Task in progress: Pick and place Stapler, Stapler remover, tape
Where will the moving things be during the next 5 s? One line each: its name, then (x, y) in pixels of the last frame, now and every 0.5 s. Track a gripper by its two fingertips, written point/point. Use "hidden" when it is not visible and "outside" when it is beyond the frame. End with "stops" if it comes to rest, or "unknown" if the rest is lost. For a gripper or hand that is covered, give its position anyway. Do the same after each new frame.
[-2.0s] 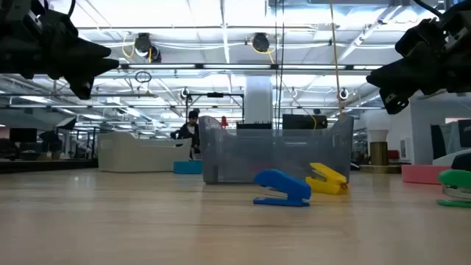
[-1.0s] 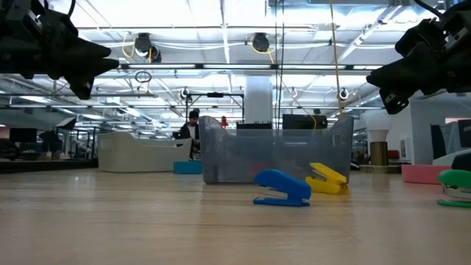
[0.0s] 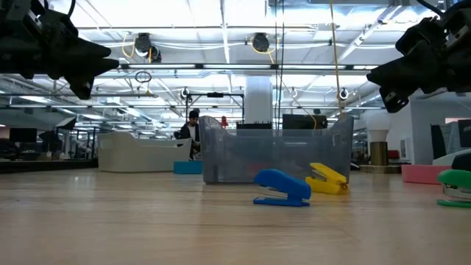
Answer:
robot's left gripper: (117, 63)/(111, 53) (117, 63)/(111, 53) (117, 62)/(112, 53) (117, 63)/(112, 53) (117, 64)/(112, 55) (117, 64)/(112, 55) (117, 64)/(112, 55) (117, 65)/(112, 55) (117, 69)/(111, 59) (117, 69)/(111, 59) (118, 54)/(112, 43)
robot's right gripper: (372, 82)/(369, 86) (371, 78)/(368, 83) (384, 44)/(381, 50) outside outside outside outside outside outside outside outside

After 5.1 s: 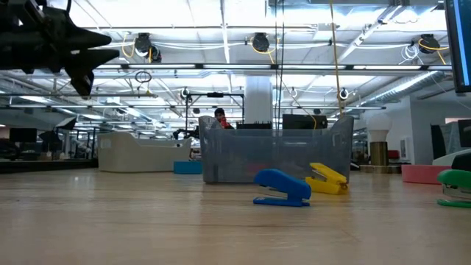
black stapler: (467, 166) (467, 166) (467, 166) (467, 164) (467, 152) (466, 133) (454, 96) (422, 34) (408, 30) (404, 59) (375, 62)
robot's left gripper: (118, 52)/(112, 40) (118, 53)/(113, 42) (118, 53)/(113, 42) (118, 53)/(113, 42) (118, 53)/(113, 41) (115, 26)/(108, 13) (107, 1)/outside (154, 3)/outside (236, 2)/outside outside outside
robot's right gripper: outside outside outside outside outside outside outside outside (470, 1)/(458, 35) outside/(466, 62) (417, 42)/(412, 66)

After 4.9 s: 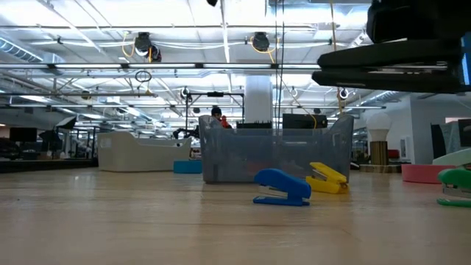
black stapler: (390, 67) (336, 50) (312, 65) (303, 71) (302, 71) (301, 71) (299, 71) (296, 70) (291, 69) (283, 71) (273, 76)
robot's left gripper: outside (286, 8)/(292, 2) (277, 20)/(282, 17) (270, 32)/(274, 31) (271, 38)/(275, 36) (280, 43)/(287, 40) (285, 54)/(288, 55) (286, 59)/(286, 58) (280, 66)/(279, 64) (277, 68)/(275, 65) (274, 77)/(272, 74)
robot's right gripper: (444, 45)/(438, 71) (375, 36)/(372, 58) (343, 56)/(343, 74) (341, 61)/(341, 79) (341, 60)/(341, 78) (341, 64)/(340, 81) (339, 62)/(338, 79) (332, 59)/(331, 76) (329, 57)/(329, 75) (326, 55)/(325, 73) (325, 56)/(325, 75)

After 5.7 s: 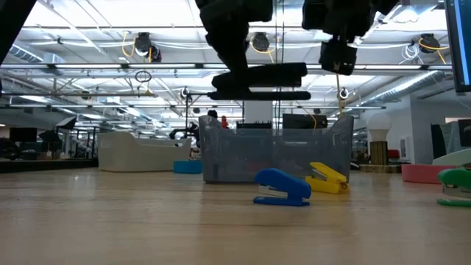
black stapler: (259, 82) (202, 71) (169, 101) (149, 121) (151, 132) (152, 144) (154, 153) hidden hidden hidden hidden
robot's left gripper: (247, 84)/(246, 82) (192, 70)/(196, 71) (159, 96)/(164, 99) (142, 114)/(146, 117) (137, 128)/(141, 131) (133, 139)/(138, 142) (137, 146)/(142, 149) (135, 144)/(142, 149) (146, 125)/(155, 128) (196, 61)/(205, 51) (200, 51)/(207, 38)
robot's right gripper: (325, 32)/(322, 61) (329, 33)/(325, 62) (350, 37)/(343, 57) (371, 11)/(361, 32) (368, 21)/(360, 38) (367, 20)/(360, 38) (363, 20)/(357, 37) (358, 18)/(352, 36) (370, 28)/(364, 45) (374, 31)/(368, 48) (364, 23)/(357, 41)

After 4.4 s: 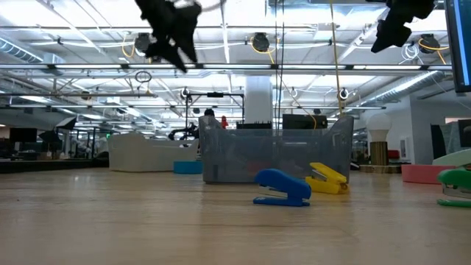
robot's left gripper: (188, 71)/(198, 63) (200, 51)/(208, 38) (189, 52)/(194, 42) (158, 48)/(158, 35) (155, 55)/(155, 39) (155, 55)/(155, 40) (154, 57)/(154, 41) stops
robot's right gripper: (379, 35)/(373, 52) (363, 23)/(357, 40) (390, 68)/(392, 79) (415, 84)/(431, 88) (448, 102)/(470, 99) outside outside outside outside outside outside

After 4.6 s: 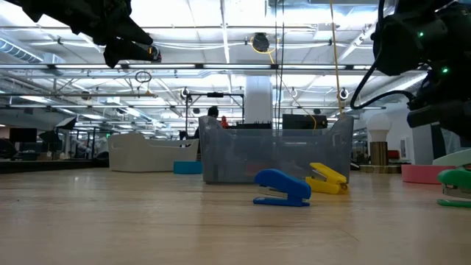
pale mint stapler: (460, 163) (460, 163) (460, 163) (458, 160) (407, 111) (347, 85) (288, 67) (252, 59) (250, 65) (250, 68) (244, 69)
robot's left gripper: (154, 58)/(154, 44) (154, 58)/(154, 44) (154, 58)/(154, 44) (154, 58)/(154, 44) (161, 42)/(161, 27) (169, 26)/(168, 12) (194, 16)/(194, 4) (218, 24)/(219, 23) (239, 21)/(239, 25) (248, 29)/(247, 35) (249, 42)/(246, 49)
robot's right gripper: outside outside outside outside (436, 108)/(448, 105) (308, 79)/(315, 81) (263, 56)/(269, 57) (257, 73)/(261, 72) (261, 80)/(265, 80) (258, 79)/(262, 81) (254, 76)/(258, 78)

